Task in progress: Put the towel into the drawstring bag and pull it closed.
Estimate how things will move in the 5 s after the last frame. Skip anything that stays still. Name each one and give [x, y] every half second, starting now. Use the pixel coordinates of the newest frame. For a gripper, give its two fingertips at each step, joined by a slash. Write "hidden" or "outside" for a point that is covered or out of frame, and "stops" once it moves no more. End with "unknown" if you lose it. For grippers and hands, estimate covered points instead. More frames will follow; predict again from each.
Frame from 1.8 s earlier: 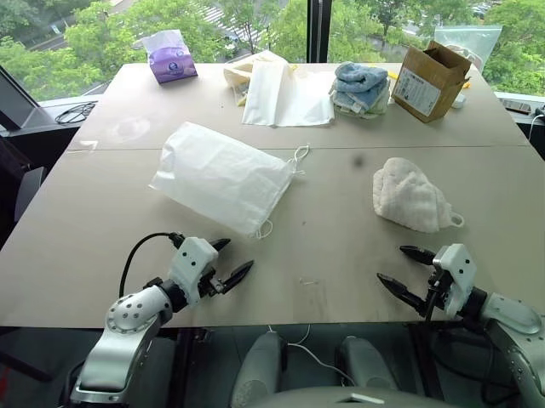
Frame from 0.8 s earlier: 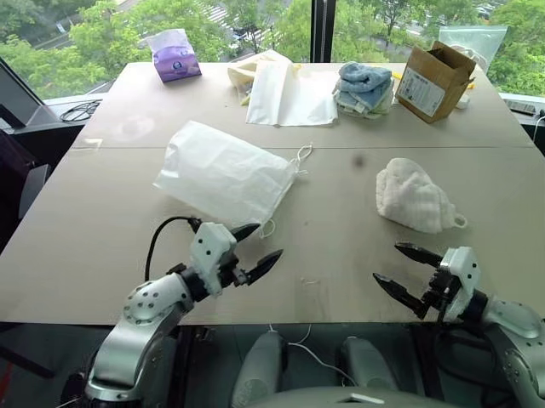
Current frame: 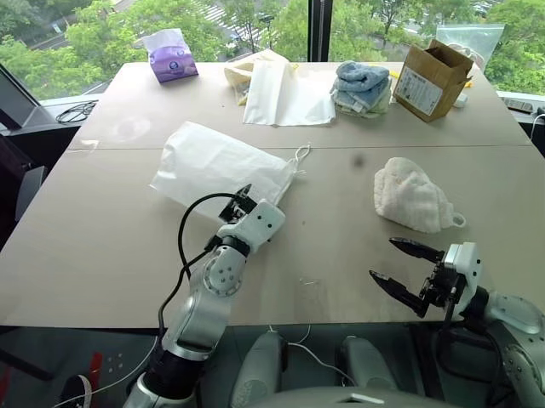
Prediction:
white drawstring bag: [226, 177] [221, 173] [213, 169] [206, 163] [213, 153] [227, 147] [228, 147] [228, 146] [239, 146] [257, 149] [258, 152]
fluffy cream towel: [411, 197] [411, 197] [411, 197] [411, 197] [411, 197] [407, 199] [396, 205] [386, 210] [354, 208] [313, 204] [303, 185]
left gripper: [251, 184]/[274, 207] [245, 190]/[254, 203] [239, 195]/[243, 200] [228, 178]/[232, 181] [224, 150]/[228, 152] [232, 137]/[235, 139] [229, 137]/[232, 139] [227, 137]/[230, 139] [242, 143]/[245, 146] [265, 154]/[267, 156] [275, 173]/[277, 176]
right gripper: [389, 239]/[369, 271] [389, 235]/[369, 267] [389, 235]/[369, 266] [395, 217]/[371, 245] [419, 184]/[389, 201] [423, 176]/[396, 188] [407, 190]/[389, 201] [391, 204]/[382, 213] [360, 207]/[355, 214] [321, 208]/[317, 213] [313, 187]/[310, 191]

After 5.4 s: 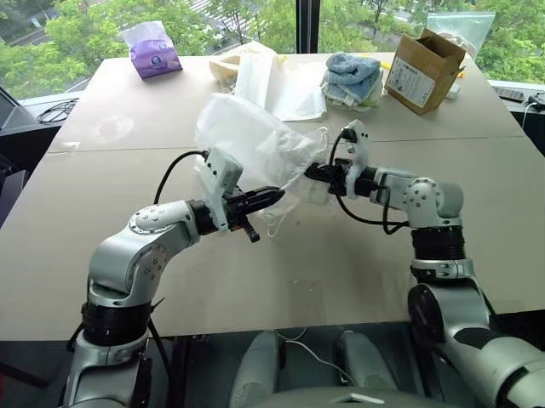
white drawstring bag: [258, 155] [265, 139] [267, 148] [265, 166] [267, 164] [268, 164] [265, 162] [296, 134] [318, 119] [326, 126] [330, 131]
fluffy cream towel: [295, 169] [290, 155] [285, 163] [280, 184] [282, 184] [282, 184] [279, 184] [302, 155] [317, 139] [321, 141] [333, 146]
left gripper: [283, 189]/[285, 192] [290, 177]/[292, 181] [294, 165]/[295, 168] [295, 160]/[297, 163] [292, 163]/[294, 166] [290, 164]/[293, 167] [289, 164]/[291, 167] [288, 103]/[291, 106] [292, 76]/[294, 79] [302, 100]/[304, 103] [299, 156]/[313, 172]
right gripper: [307, 169]/[304, 173] [305, 157]/[302, 161] [292, 164]/[288, 170] [292, 175]/[280, 187] [319, 177]/[294, 197] [362, 161]/[336, 186] [343, 154]/[327, 177] [367, 118]/[359, 128] [391, 81]/[388, 83] [414, 40]/[412, 43] [412, 22]/[410, 25]

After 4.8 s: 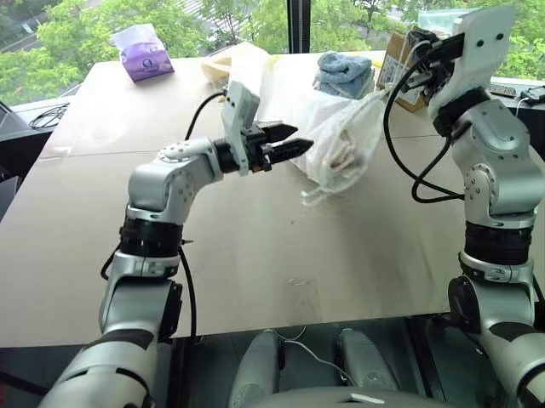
white drawstring bag: [332, 136] [329, 127] [331, 130] [331, 124] [331, 105] [292, 119] [298, 120] [301, 123] [304, 118] [313, 163] [317, 210]
fluffy cream towel: [332, 150] [334, 143] [335, 145] [333, 138] [328, 109] hidden hidden hidden hidden hidden hidden
left gripper: [298, 128]/[313, 142] [308, 185]/[321, 202] [341, 194]/[353, 206] [330, 180]/[332, 183] [235, 67]/[238, 70] [146, 16]/[149, 17] [124, 39]/[128, 41] [111, 73]/[114, 75] [243, 172]/[246, 175] [254, 216]/[256, 219] [234, 224]/[237, 227]
right gripper: [415, 30]/[412, 32] [407, 14]/[405, 17] [399, 14]/[396, 17] [414, 14]/[411, 16] [471, 23]/[468, 26] [474, 66]/[471, 69] [498, 56]/[495, 58] [512, 65]/[509, 67] [405, 156]/[392, 163] [397, 213]/[375, 228] [418, 222]/[394, 241]

